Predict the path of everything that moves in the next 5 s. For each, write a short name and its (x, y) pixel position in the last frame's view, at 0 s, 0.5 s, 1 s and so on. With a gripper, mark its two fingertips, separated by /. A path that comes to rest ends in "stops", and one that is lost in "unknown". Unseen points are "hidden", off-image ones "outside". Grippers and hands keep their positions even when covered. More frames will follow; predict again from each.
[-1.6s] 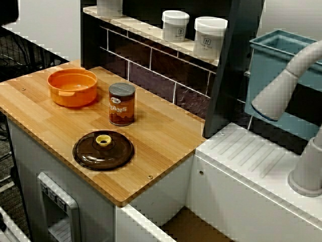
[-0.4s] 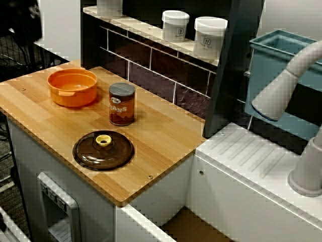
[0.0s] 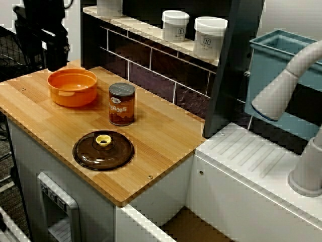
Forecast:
orange pot: (72, 87) (72, 87) (72, 87) (72, 87) (72, 87) (71, 87) (69, 87) (68, 73) (72, 47) (82, 20) (92, 5)
black robot gripper: (30, 54)/(56, 69) (24, 54)/(52, 63) (23, 58)/(52, 63) (32, 69)/(59, 74) (24, 74)/(52, 78) (29, 81)/(57, 85) (37, 85)/(54, 87) (39, 69)/(51, 70) (41, 41)/(52, 41) (49, 17)/(60, 14) (58, 6)/(71, 3)

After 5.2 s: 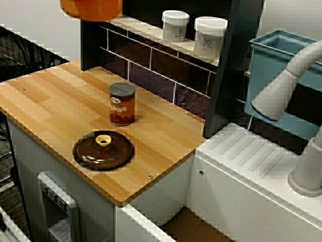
orange pot: (91, 1) (86, 0) (76, 1) (66, 3) (64, 29) (64, 59) (61, 76) (57, 86) (53, 88) stops
black robot gripper: outside outside outside outside (51, 17)/(57, 22) (50, 45)/(55, 50) (46, 62)/(50, 67) (42, 71)/(46, 76) (33, 57)/(50, 66) (43, 48)/(68, 59) (82, 56)/(100, 70)

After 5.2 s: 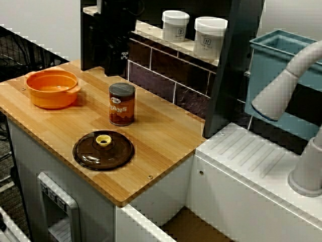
can of beans: (122, 104) (122, 104) (122, 104) (122, 104) (122, 104) (120, 104) (109, 102) (96, 101) (82, 99) (77, 99) (77, 100)
black robot gripper: (99, 61)/(114, 75) (122, 63)/(136, 77) (133, 67)/(148, 79) (131, 70)/(148, 81) (128, 77)/(145, 89) (124, 85)/(142, 98) (112, 85)/(129, 98) (97, 83)/(115, 95) (82, 81)/(101, 93) (79, 75)/(98, 85) (84, 65)/(103, 72)

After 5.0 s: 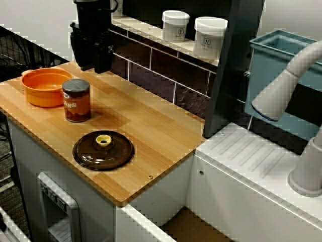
can of beans: (77, 100) (77, 100) (77, 100) (77, 100) (77, 100) (77, 100) (77, 100) (86, 104) (99, 108) (114, 109) (131, 110)
black robot gripper: (84, 65)/(103, 72) (62, 63)/(80, 72) (40, 69)/(57, 80) (40, 79)/(54, 90) (40, 89)/(51, 100) (47, 89)/(59, 100) (52, 92)/(65, 103) (64, 97)/(78, 109) (78, 100)/(93, 113) (94, 101)/(111, 114) (112, 101)/(129, 114)

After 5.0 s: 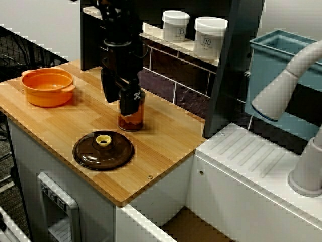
brown lid with yellow knob: (103, 150) (103, 150) (103, 150) (103, 150) (103, 150) (103, 150) (103, 150) (103, 150) (103, 150) (102, 149) (98, 147)
black robot gripper: (112, 101)/(129, 114) (103, 98)/(120, 110) (87, 97)/(105, 111) (83, 105)/(102, 122) (82, 114)/(102, 132) (80, 125)/(100, 143) (85, 132)/(104, 150) (89, 133)/(109, 151) (92, 135)/(110, 150) (94, 138)/(109, 149) (91, 139)/(102, 145)

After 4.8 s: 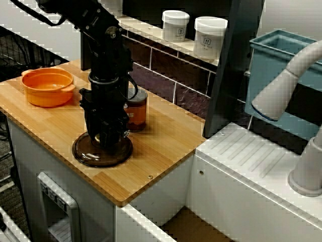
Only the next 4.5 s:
brown lid with yellow knob: (102, 148) (91, 141) (80, 120) (69, 98) (58, 77) (55, 73) (48, 70) (42, 68) (45, 69) (45, 69)
black robot gripper: (96, 141)/(106, 147) (84, 133)/(95, 140) (73, 112)/(84, 118) (62, 91)/(73, 97) (51, 70)/(62, 75) (48, 66)/(60, 71) (41, 63)/(53, 68) (34, 61)/(46, 66) (37, 63)/(49, 67) (37, 63)/(49, 67)

